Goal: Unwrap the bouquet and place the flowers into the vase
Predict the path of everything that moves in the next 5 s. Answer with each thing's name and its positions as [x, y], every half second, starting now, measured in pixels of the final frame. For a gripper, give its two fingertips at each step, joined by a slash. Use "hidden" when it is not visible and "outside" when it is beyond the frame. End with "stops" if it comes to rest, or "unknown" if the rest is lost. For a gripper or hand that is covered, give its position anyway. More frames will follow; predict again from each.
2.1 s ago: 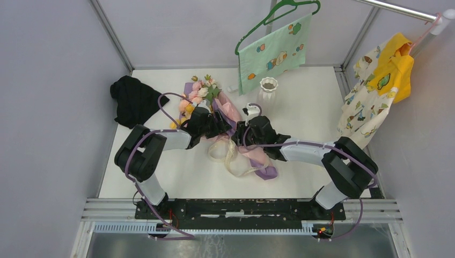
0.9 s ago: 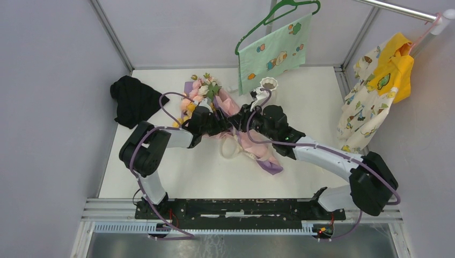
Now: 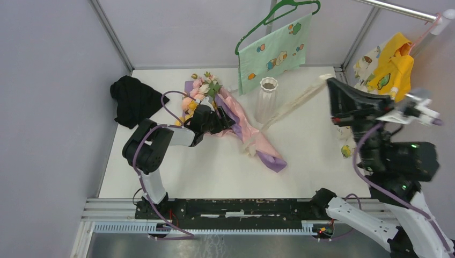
cream ribbon: [282, 114] [362, 139] [333, 165] [293, 138] [294, 135] [296, 139] [298, 139] [300, 135] stops
robot's left gripper: [224, 126]/[235, 123] [224, 126]/[235, 122] [222, 128]/[233, 124] [216, 135]/[227, 130] [214, 135]/[226, 131] [212, 132]/[226, 128] [190, 114]/[205, 108] [176, 121]/[192, 114] [175, 124]/[191, 117] stops
robot's right gripper: [326, 76]/[327, 76] [434, 75]/[435, 75] [316, 61]/[317, 61] [311, 69]/[312, 69] [301, 82]/[322, 84] [290, 84]/[310, 85] [244, 124]/[258, 115] [231, 139]/[240, 132] [226, 135]/[231, 131] [237, 119]/[237, 119] [261, 108]/[267, 106]

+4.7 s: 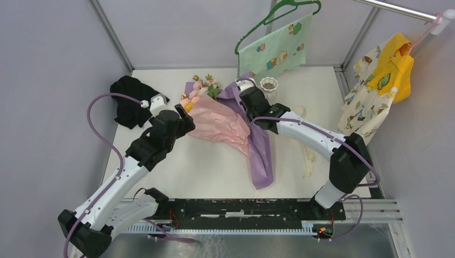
purple and pink wrapping paper: [234, 126] [237, 124] [237, 124] [237, 124] [234, 130] [231, 137] [227, 141] stops
robot's left gripper: [175, 125]/[191, 118] [174, 126]/[190, 118] [173, 126]/[189, 119] [167, 125]/[184, 117] [163, 124]/[179, 116] [154, 117]/[170, 107] [153, 119]/[169, 109] [158, 119]/[174, 110] [184, 141]/[199, 135] [178, 150]/[193, 143] [178, 150]/[193, 143]
robot's right gripper: [255, 110]/[255, 110] [248, 108]/[263, 100] [229, 117]/[243, 106] [223, 110]/[235, 99] [223, 116]/[223, 116] [188, 155]/[188, 155] [185, 178]/[188, 169] [192, 165]/[197, 148] [228, 134]/[237, 127] [213, 128]/[220, 123] [218, 124]/[218, 124]

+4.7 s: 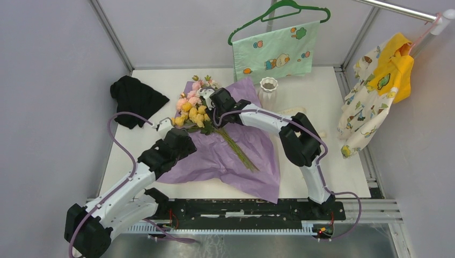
yellow rose stem: [204, 125] [212, 131] [220, 137] [224, 140] [224, 136] [221, 112] [219, 89] [219, 59] [266, 20] [281, 16] [273, 30]
robot's left gripper: [178, 151]/[193, 144] [178, 149]/[193, 142] [179, 147]/[193, 140] [179, 146]/[194, 138] [178, 146]/[193, 138] [178, 146]/[192, 139] [176, 145]/[191, 138] stops
robot's right gripper: [214, 125]/[217, 122] [217, 122]/[217, 122] [224, 116]/[224, 116] [237, 144]/[242, 139] [234, 146]/[240, 141] [234, 141]/[234, 141] [230, 121]/[230, 121] [238, 72]/[238, 72] [272, 26]/[272, 26] [281, 14]/[281, 14] [282, 24]/[282, 24]

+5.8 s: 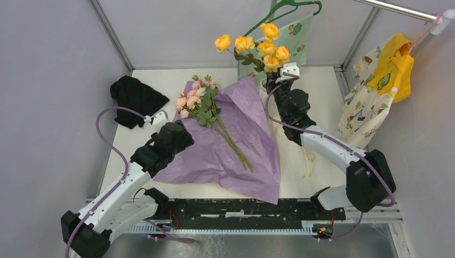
yellow rose stem: [259, 56] [248, 58] stops
peach rose stem: [205, 119] [205, 119] [205, 119] [205, 119] [205, 119] [205, 119] [205, 119] [205, 119] [201, 112] [204, 92] [253, 48]
robot's left gripper: [175, 143]/[190, 135] [175, 143]/[190, 135] [172, 143]/[187, 134] [153, 138]/[168, 127] [151, 140]/[166, 129] stops
robot's right gripper: [267, 69]/[273, 68] [265, 76]/[287, 72] [261, 83]/[284, 74] [214, 111]/[231, 95] [211, 120]/[221, 111] [211, 124]/[217, 119] [207, 127]/[212, 122] [210, 127]/[214, 122] [211, 125]/[211, 125] [205, 99]/[205, 99] [242, 59]/[242, 59]

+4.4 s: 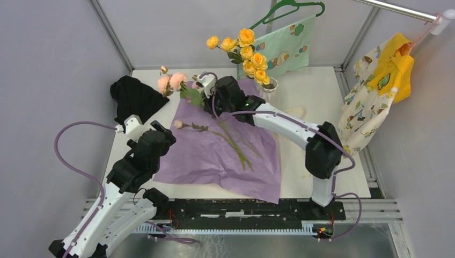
peach rose stem: [195, 100] [243, 57] [277, 28] [280, 30] [281, 33] [275, 44] [273, 49] [275, 44] [279, 42] [284, 40] [284, 40]
robot's right gripper: [206, 108]/[206, 108] [229, 69]/[229, 69] [281, 24]/[282, 24] [284, 14]/[284, 14] [274, 49]/[274, 49] [266, 68]/[272, 66] [266, 76]/[283, 72] [277, 85]/[294, 81] [232, 103]/[244, 90] [204, 122]/[212, 112] [201, 129]/[207, 121]

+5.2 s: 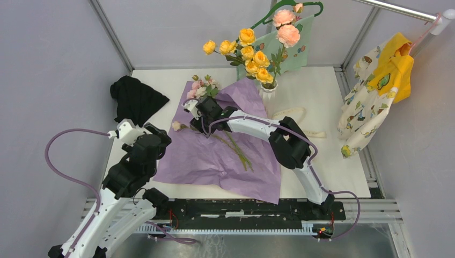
single pale pink rose: [206, 138] [206, 138] [207, 135] [213, 113] [221, 78] [241, 44] [269, 30] [282, 26] [279, 27] [276, 29] [274, 30]
robot's right gripper: [203, 133]/[209, 125] [207, 135]/[211, 129] [208, 132]/[209, 131] [200, 114]/[200, 114] [204, 93]/[204, 93] [249, 54]/[249, 54] [282, 29]/[282, 29] [283, 15]/[283, 15] [282, 7]/[282, 7] [277, 25]/[277, 25] [279, 29]/[279, 29]

